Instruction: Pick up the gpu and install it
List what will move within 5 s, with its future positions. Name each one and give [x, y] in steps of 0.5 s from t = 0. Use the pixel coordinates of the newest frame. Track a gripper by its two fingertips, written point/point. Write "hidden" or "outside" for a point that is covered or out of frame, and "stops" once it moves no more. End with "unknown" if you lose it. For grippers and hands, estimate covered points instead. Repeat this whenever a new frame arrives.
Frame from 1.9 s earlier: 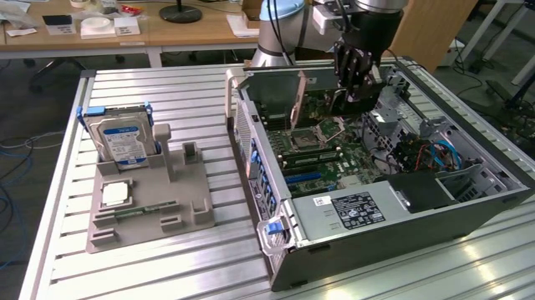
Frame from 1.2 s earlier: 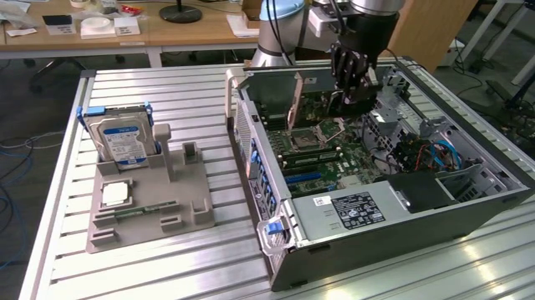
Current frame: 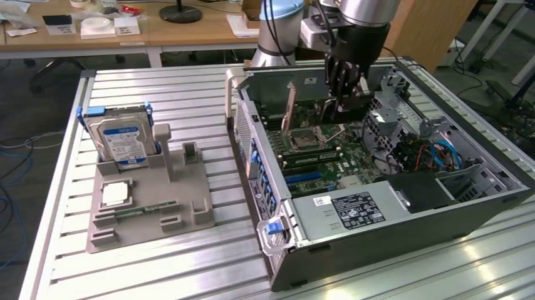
graphics card with metal bracket: [327, 112] [324, 117] [322, 122] [322, 126] [321, 130] [321, 134] [320, 137] [319, 139] [318, 142] [319, 144] [319, 146]
gripper: [331, 113]/[335, 119] [329, 117]/[333, 124] [330, 121]/[334, 128] [328, 125]/[332, 131] [327, 128]/[330, 135] [328, 133]/[332, 140] [328, 135]/[331, 141] [326, 137]/[330, 144] [327, 140]/[330, 147] [327, 143]/[331, 150] [327, 145]/[331, 152]

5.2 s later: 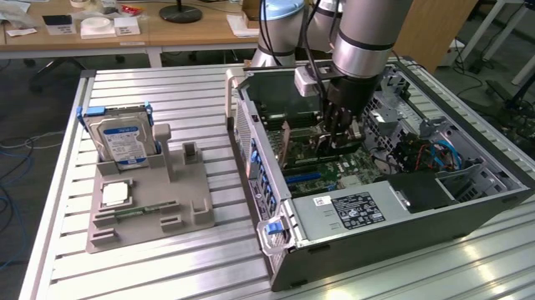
graphics card with metal bracket: [319, 147] [318, 149] [316, 151] [315, 152] [315, 154] [313, 155] stops
gripper: [327, 146]/[330, 153] [325, 147]/[328, 155] [324, 149]/[328, 156] [322, 151]/[326, 158] [322, 153]/[325, 160] [320, 154]/[324, 162] stops

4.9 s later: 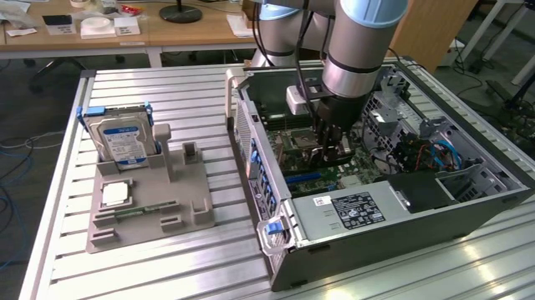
graphics card with metal bracket: [313, 157] [312, 159] [311, 161] [309, 163] [309, 164] stops
gripper: [319, 157]/[323, 165] [318, 159]/[321, 166] [316, 161]/[319, 168] [314, 163]/[317, 170] [313, 165]/[317, 172] [312, 166]/[315, 174] stops

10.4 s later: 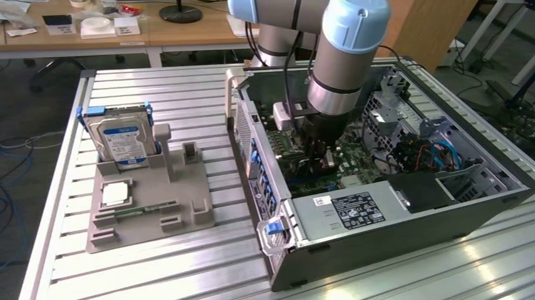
gripper: [307, 168]/[310, 175] [307, 168]/[310, 176] [307, 169]/[310, 176] [306, 171]/[309, 178] [305, 172]/[308, 179] [305, 172]/[308, 179] [306, 169]/[309, 178] [307, 163]/[311, 173] [310, 155]/[314, 165] [312, 149]/[316, 159] [313, 152]/[315, 156]

